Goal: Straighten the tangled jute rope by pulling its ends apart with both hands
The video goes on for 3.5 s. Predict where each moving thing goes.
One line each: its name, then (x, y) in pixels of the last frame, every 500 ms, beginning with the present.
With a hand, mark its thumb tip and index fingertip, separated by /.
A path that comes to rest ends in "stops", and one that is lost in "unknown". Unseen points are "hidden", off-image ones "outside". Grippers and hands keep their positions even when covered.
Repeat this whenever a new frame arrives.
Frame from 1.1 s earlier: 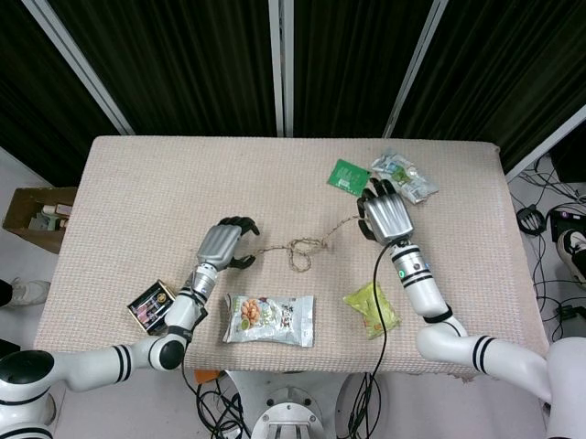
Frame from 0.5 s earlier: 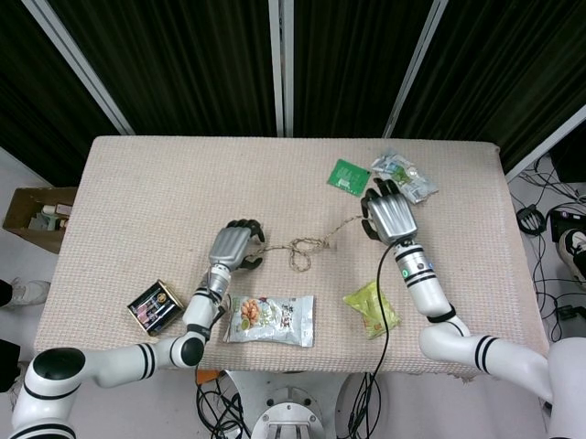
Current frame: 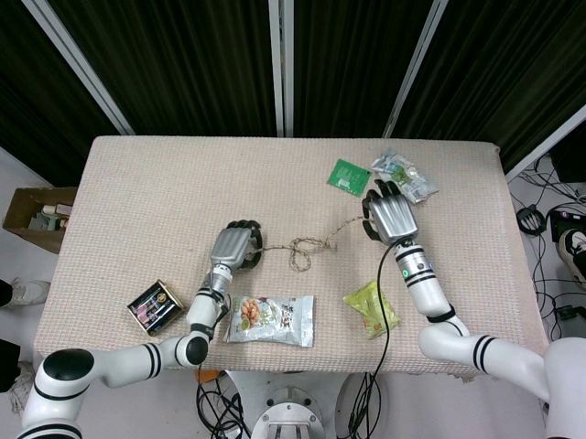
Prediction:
jute rope: (304, 245) (302, 244) (296, 229) (293, 230) (294, 230) (291, 234) stops
left robot hand: (259, 253)/(260, 246) (248, 246)/(249, 239) (184, 231)/(184, 225) (154, 233)/(153, 227) (148, 233)/(147, 228) (143, 233)/(143, 224) (129, 233)/(126, 211) (110, 234)/(102, 201)
right robot hand: (364, 221)/(365, 215) (372, 220)/(373, 213) (417, 219)/(418, 213) (439, 226)/(440, 219) (444, 234)/(446, 228) (443, 238)/(444, 222) (460, 240)/(462, 205) (484, 240)/(493, 197)

